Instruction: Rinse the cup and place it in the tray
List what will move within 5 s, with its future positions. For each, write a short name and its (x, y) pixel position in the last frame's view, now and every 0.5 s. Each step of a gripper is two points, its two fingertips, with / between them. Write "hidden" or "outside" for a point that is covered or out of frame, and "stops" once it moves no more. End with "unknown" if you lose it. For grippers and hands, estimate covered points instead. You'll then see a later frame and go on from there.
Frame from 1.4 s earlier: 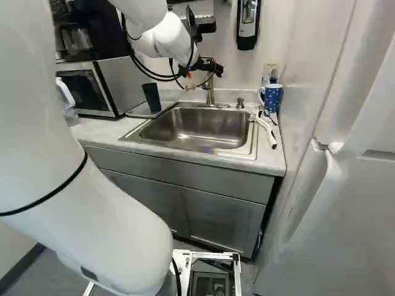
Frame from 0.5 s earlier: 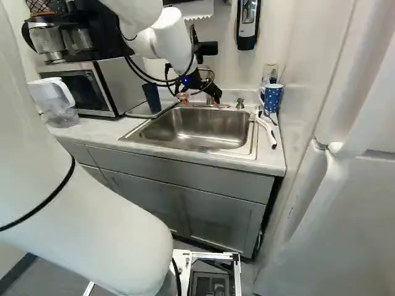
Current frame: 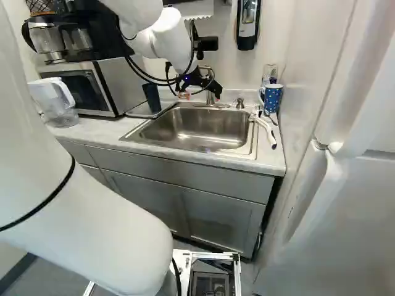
black robot gripper with red tips: (188, 99)/(218, 102) (188, 83)/(218, 85) (188, 68)/(218, 68) (187, 54)/(216, 54) (182, 52)/(210, 52) (180, 55)/(207, 55) (179, 61)/(207, 61) stops

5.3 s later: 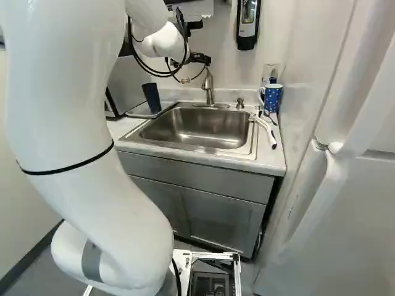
black robot gripper with red tips: (181, 65)/(209, 65) (185, 67)/(214, 66) (188, 72)/(218, 71) (187, 84)/(218, 85) (186, 101)/(217, 102) (185, 107)/(216, 109) stops

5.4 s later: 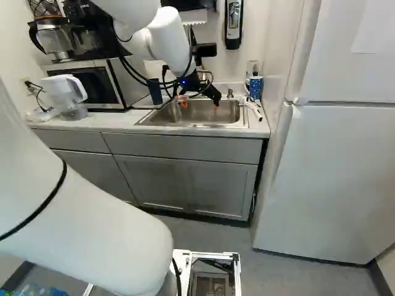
black robot gripper with red tips: (185, 107)/(216, 109) (185, 107)/(216, 109) (185, 107)/(216, 109) (185, 107)/(216, 109) (184, 108)/(215, 109) (183, 111)/(214, 112) (181, 115)/(212, 116) (179, 119)/(210, 120) (176, 126)/(207, 127) (172, 132)/(203, 133) (169, 137)/(200, 138)

